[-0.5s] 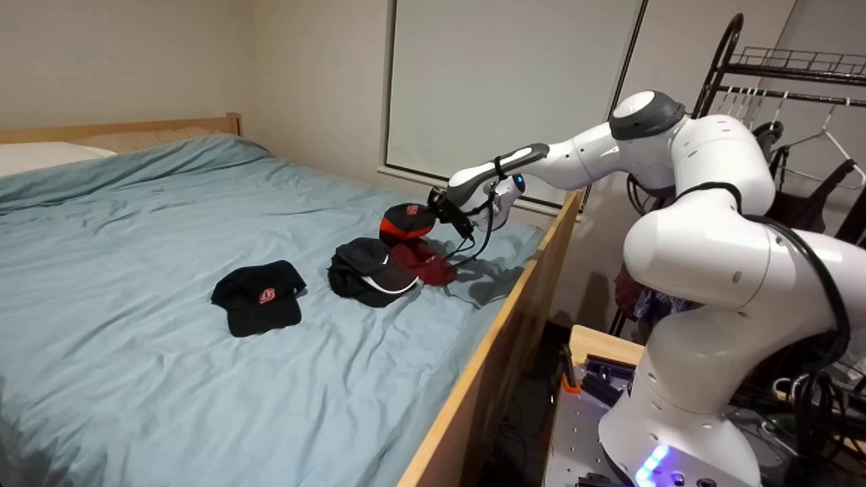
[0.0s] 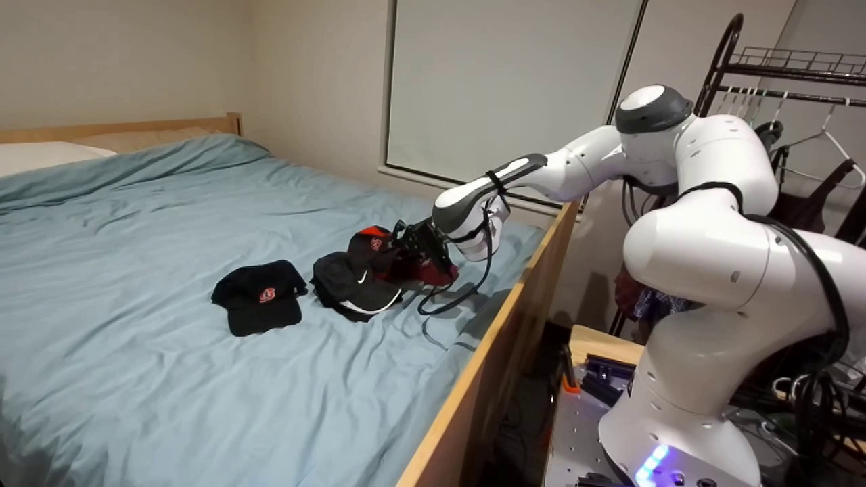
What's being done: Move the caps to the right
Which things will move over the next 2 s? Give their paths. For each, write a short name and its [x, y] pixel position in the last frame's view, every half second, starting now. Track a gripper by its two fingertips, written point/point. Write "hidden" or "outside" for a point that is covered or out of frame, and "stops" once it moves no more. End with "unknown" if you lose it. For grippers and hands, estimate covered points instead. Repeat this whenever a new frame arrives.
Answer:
black and red cap: [375, 250] [380, 249] [387, 248] [395, 248] [402, 248]
gripper: [387, 254]/[385, 252] [392, 249]/[391, 247] [418, 240]/[416, 237] [414, 277]/[402, 262] [379, 244]/[362, 217]

